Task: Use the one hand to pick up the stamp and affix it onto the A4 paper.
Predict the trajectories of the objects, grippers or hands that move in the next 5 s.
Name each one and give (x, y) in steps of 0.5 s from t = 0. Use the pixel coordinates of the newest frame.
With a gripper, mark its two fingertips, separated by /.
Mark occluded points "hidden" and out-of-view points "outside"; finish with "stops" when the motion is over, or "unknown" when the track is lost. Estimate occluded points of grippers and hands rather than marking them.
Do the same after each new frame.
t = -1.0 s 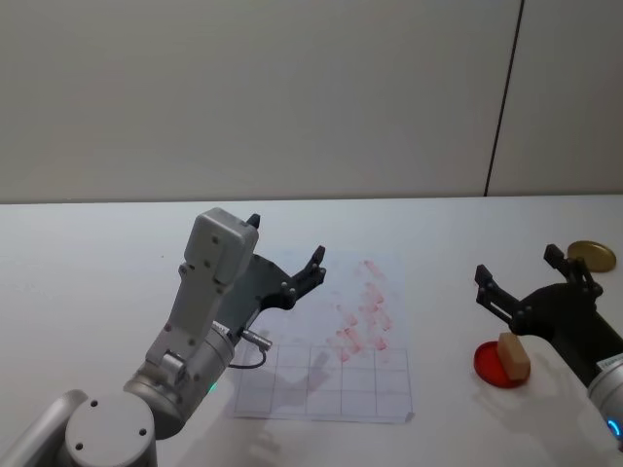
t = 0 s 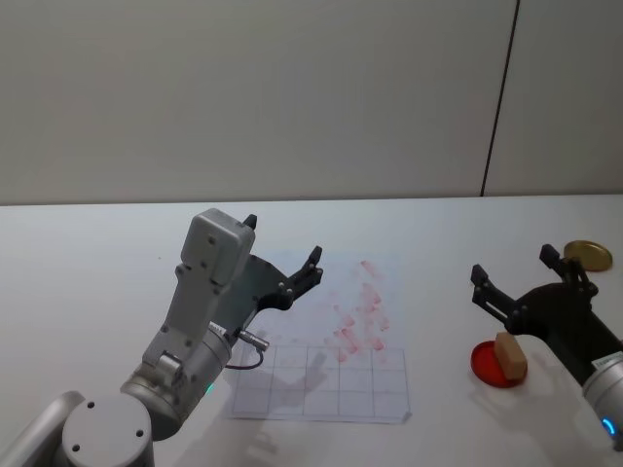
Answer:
wooden block stamp: (513, 356) (513, 356) (513, 356) (513, 356) (513, 356) (518, 357) (518, 349) (490, 306) (421, 304) (366, 332) (366, 347)
robot's right gripper: (477, 274)/(541, 254) (468, 288)/(532, 273) (464, 314)/(527, 305) (464, 331)/(527, 324) (484, 346)/(527, 342) (504, 354)/(519, 353) (503, 346)/(518, 345) (479, 305)/(494, 303) (412, 305)/(426, 301) (358, 334)/(371, 329) (356, 353)/(368, 347)

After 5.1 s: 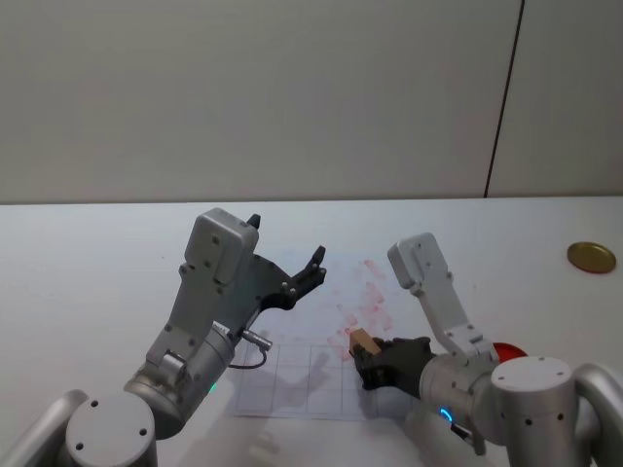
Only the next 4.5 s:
wooden block stamp: (366, 350) (368, 353) (373, 352) (398, 317) (447, 279) (490, 296) (500, 333) (497, 344) stops
white A4 paper with grid and red marks: (326, 334) (328, 336) (332, 334) (339, 325) stops
robot's right gripper: (357, 356)/(369, 350) (361, 366)/(373, 361) (363, 369)/(375, 363) (382, 318)/(395, 313) (442, 274)/(456, 270) (487, 303)/(502, 300) (491, 341)/(505, 338) (477, 352)/(507, 346) (466, 330)/(524, 317) (481, 299)/(550, 280)

